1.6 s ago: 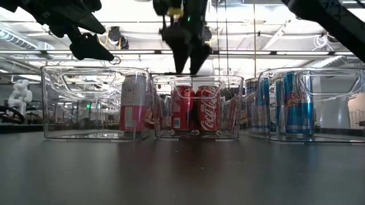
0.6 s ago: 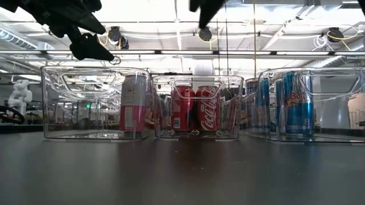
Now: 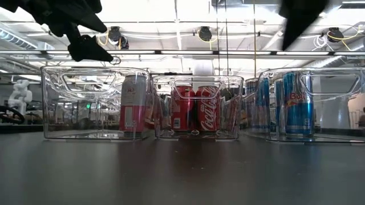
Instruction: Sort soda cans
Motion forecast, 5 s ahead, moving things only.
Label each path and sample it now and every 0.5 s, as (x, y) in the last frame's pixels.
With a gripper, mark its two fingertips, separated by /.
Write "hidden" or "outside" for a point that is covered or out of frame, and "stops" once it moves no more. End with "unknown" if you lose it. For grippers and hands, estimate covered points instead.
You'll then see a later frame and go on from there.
robot's left gripper: (113, 59)/(105, 30) (104, 30)/outside (29, 6)/outside outside outside outside outside outside outside outside (90, 26)/(98, 10)
robot's right gripper: (295, 18)/(280, 51) outside/(344, 73) outside/(333, 69) outside/(333, 69) outside/(334, 68) (353, 4)/(338, 62) outside/(320, 39) outside/(316, 33) outside/(315, 30) outside/(312, 30) outside/(306, 29)

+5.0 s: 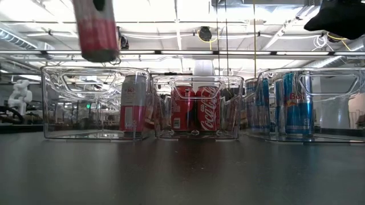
pink and white can: (96, 22) (102, 60) (108, 97) (110, 100) (112, 103) (113, 106) stops
robot's left gripper: (90, 26)/(98, 10) (105, 60)/(106, 52) (111, 93)/(107, 91) (114, 100)/(110, 99) (112, 102)/(109, 101) (117, 102)/(115, 102) (106, 85)/(107, 83) (102, 38)/(106, 14) (81, 5)/outside (40, 8)/outside outside
robot's right gripper: outside/(306, 29) outside/(307, 35) outside/(295, 35) outside/(291, 36) outside/(291, 37) outside/(291, 37) outside/(290, 36) outside/(288, 35) outside/(285, 34) (297, 8)/(290, 47) (297, 9)/(292, 49)

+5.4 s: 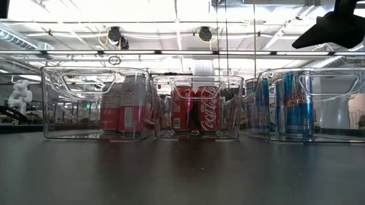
red and black Coca-Cola can: hidden hidden hidden hidden hidden hidden hidden (133, 16) (162, 52) (191, 87) (204, 102)
robot's left gripper: outside outside outside outside outside outside outside (151, 11)/outside (193, 66)/(207, 52) (191, 91)/(206, 86) (203, 90)/(219, 84)
robot's right gripper: (291, 0)/(293, 48) outside/(291, 37) outside/(288, 32) (271, 3)/(292, 60) outside/(288, 55) outside/(287, 55) outside/(287, 54) outside/(291, 54) outside/(295, 56) outside/(295, 56) outside/(296, 60)

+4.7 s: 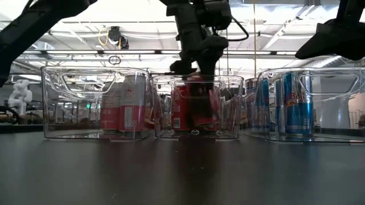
red and black Coca-Cola can: (202, 101) (206, 103) (209, 106) (212, 108) stops
robot's left gripper: (195, 92)/(210, 87) (204, 90)/(221, 83) (213, 86)/(231, 77) (197, 53)/(212, 38) outside (44, 24)/outside outside outside outside outside outside
robot's right gripper: outside/(296, 59) outside/(297, 60) outside/(297, 60) outside/(300, 61) outside/(301, 60) outside/(287, 46) outside/(286, 46) outside/(286, 45) outside/(286, 45) outside/(287, 44) outside/(296, 42)

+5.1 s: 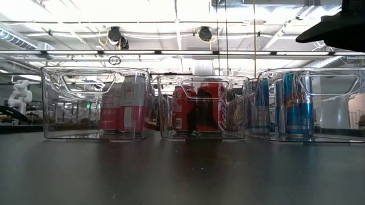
robot's left gripper: outside outside outside outside outside outside outside outside outside outside (116, 23)/outside
robot's right gripper: outside/(296, 42) outside/(296, 42) outside/(316, 40) outside/(315, 41) outside/(318, 40) outside/(318, 40) outside/(318, 39) stops

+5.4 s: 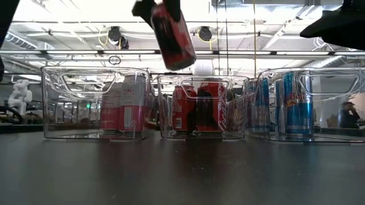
red and black Coca-Cola can: (173, 36) (177, 74) (181, 106) (183, 107) (185, 107) stops
robot's left gripper: (163, 34)/(177, 18) (172, 76)/(179, 70) (177, 97)/(182, 96) (184, 96)/(190, 95) (178, 94)/(186, 93) (162, 57)/(177, 47) (129, 13)/outside outside outside outside outside
robot's right gripper: outside/(303, 37) outside/(292, 38) outside/(287, 38) outside/(287, 38) outside/(287, 38) outside/(288, 39) outside/(300, 36) outside/(305, 34) outside/(305, 34) outside/(304, 33) outside/(298, 36)

